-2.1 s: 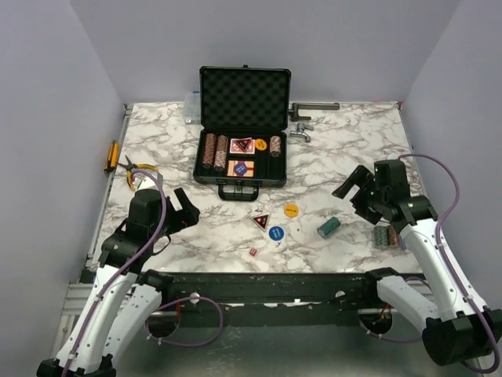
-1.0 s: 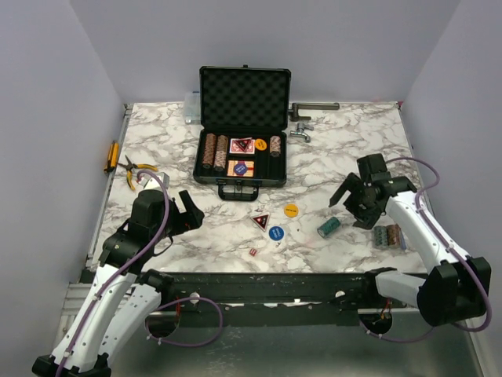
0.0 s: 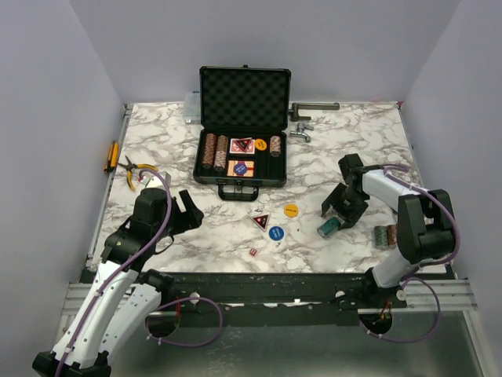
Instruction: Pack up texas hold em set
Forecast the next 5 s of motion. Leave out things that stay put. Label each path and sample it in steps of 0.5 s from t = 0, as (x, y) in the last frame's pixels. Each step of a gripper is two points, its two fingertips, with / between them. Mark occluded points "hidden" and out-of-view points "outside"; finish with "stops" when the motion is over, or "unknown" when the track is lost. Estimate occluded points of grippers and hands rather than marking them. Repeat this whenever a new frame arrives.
teal poker chip stack: (329, 227) (329, 227) (329, 227) (327, 224) (322, 213) (318, 196) (312, 177) (297, 159) (285, 158) (277, 163) (275, 167)
robot's right gripper: (324, 216)/(339, 228) (322, 213)/(340, 229) (325, 215)/(340, 229) (327, 219)/(336, 226) (320, 202)/(329, 207) (316, 190)/(325, 194) (313, 162)/(322, 165) (293, 151)/(303, 152) (279, 152)/(288, 152) (273, 158)/(282, 158) (270, 163)/(279, 163)

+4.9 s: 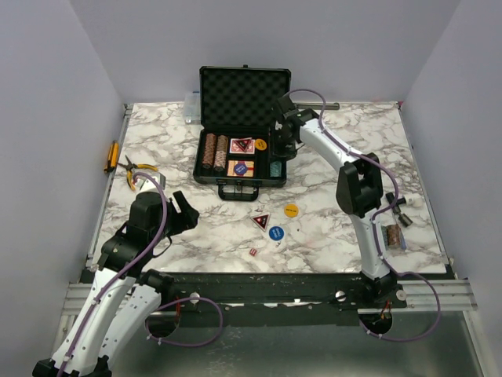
robot's left gripper: (178, 217)/(197, 212) (178, 217)/(197, 212) (178, 217)/(197, 212) (177, 217)/(196, 212) (174, 216)/(193, 210) (173, 216)/(191, 210) (173, 216)/(191, 210) (174, 217)/(191, 211) (174, 217)/(191, 211) (174, 217)/(191, 211) (188, 196)/(206, 192)
robot's right gripper: (270, 163)/(280, 162) (269, 165)/(278, 165) (269, 165)/(279, 165) (270, 165)/(281, 164) (267, 170)/(286, 169) (270, 157)/(288, 152) (253, 148)/(269, 138) (247, 146)/(263, 140) (256, 151)/(266, 148) (253, 150)/(261, 148) (254, 147)/(276, 145)

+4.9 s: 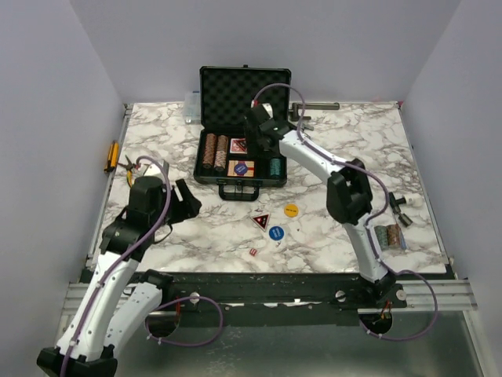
brown poker chip stack: (394, 236) hidden (394, 236) (394, 236) (394, 236) (394, 236) (394, 236) (394, 236) (394, 236) (393, 235) (394, 221)
robot's left gripper: (181, 207)/(200, 203) (231, 162)/(245, 157) (265, 145)/(276, 137) (263, 150)/(274, 142) (222, 184)/(237, 181) (188, 179)/(203, 172) (191, 181)/(205, 175) (196, 192)/(210, 188) (198, 202)/(213, 199) (199, 205)/(213, 201) (199, 206)/(212, 203)
robot's right gripper: (252, 153)/(270, 151) (275, 143)/(304, 146) (301, 171)/(331, 174) (312, 185)/(342, 191) (340, 209)/(367, 222) (371, 212)/(393, 233) (391, 218)/(405, 242) (390, 218)/(397, 245) (390, 226)/(396, 251) (389, 228)/(395, 246) (392, 216)/(398, 235)

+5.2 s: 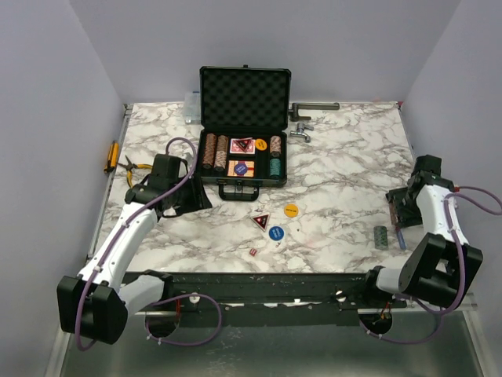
brown poker chip stack: (395, 213) (389, 186) (365, 158) (331, 139) (297, 136) (279, 142) (268, 150) (264, 160) (262, 165) stops
robot's left gripper: (199, 208)/(211, 205) (200, 212)/(211, 209) (196, 215)/(208, 213) (193, 224)/(205, 221) (186, 224)/(210, 218) stops
robot's right gripper: (393, 206)/(398, 225) (386, 177)/(392, 197) (357, 146)/(367, 163) (322, 132)/(333, 149) (287, 129)/(297, 147) (271, 137)/(279, 156) (264, 145)/(269, 163) (260, 155)/(264, 173) (259, 158)/(262, 175) (256, 153)/(260, 176) (255, 145)/(259, 153)

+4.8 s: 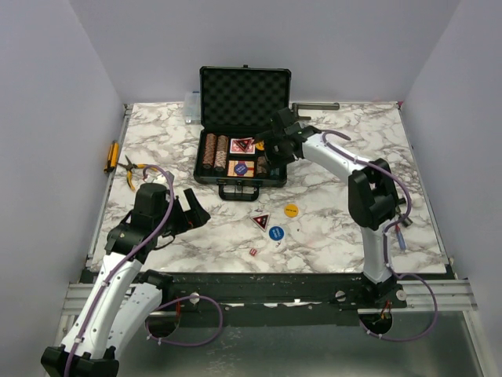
robot's left gripper: (184, 223)/(209, 215) (185, 223)/(209, 215) (185, 223)/(209, 215) (185, 223)/(209, 215) (185, 223)/(209, 215) (185, 223)/(209, 215) (179, 219)/(204, 211) (205, 219)/(229, 215) (241, 209)/(265, 213) (253, 208)/(279, 205) (252, 217)/(276, 211)
robot's right gripper: (254, 147)/(260, 165) (259, 136)/(260, 136) (266, 154)/(267, 154) (265, 160)/(266, 160) (267, 162)/(267, 162) (267, 172)/(268, 172) (272, 169)/(292, 171) (291, 188)/(316, 191) (306, 199)/(331, 202) (315, 209)/(342, 213) (323, 217)/(351, 223)

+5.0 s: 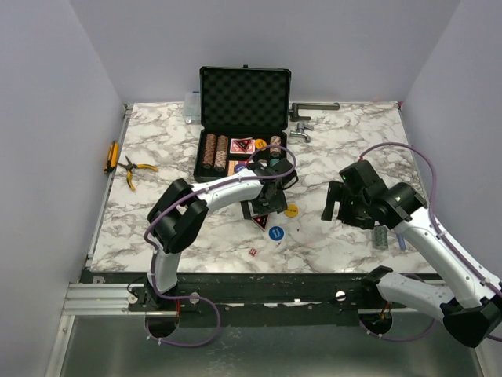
red and black triangular button: (261, 221) (261, 221) (261, 221) (269, 223) (276, 226) (282, 227) (284, 228) (285, 228) (285, 225) (286, 216) hidden
blue round blind button: (276, 233) (276, 233) (276, 233) (282, 235) (290, 236) (297, 237) stops
robot's left gripper: (252, 217)/(276, 211) (250, 214)/(272, 206) (251, 217)/(271, 209) (261, 220)/(281, 214) (267, 222)/(290, 218) (272, 229)/(292, 228) (271, 228)/(294, 227) (275, 227)/(291, 227) (277, 227)/(293, 228) (275, 212)/(292, 215) (256, 192)/(274, 194)
robot's right gripper: (323, 217)/(351, 223) (324, 221)/(351, 228) (327, 226)/(353, 233) (330, 229)/(357, 238) (331, 229)/(358, 238) (330, 229)/(357, 237) (331, 228)/(358, 238) (331, 229)/(358, 238) (330, 227)/(359, 238) (322, 210)/(350, 220) (313, 198)/(341, 208)

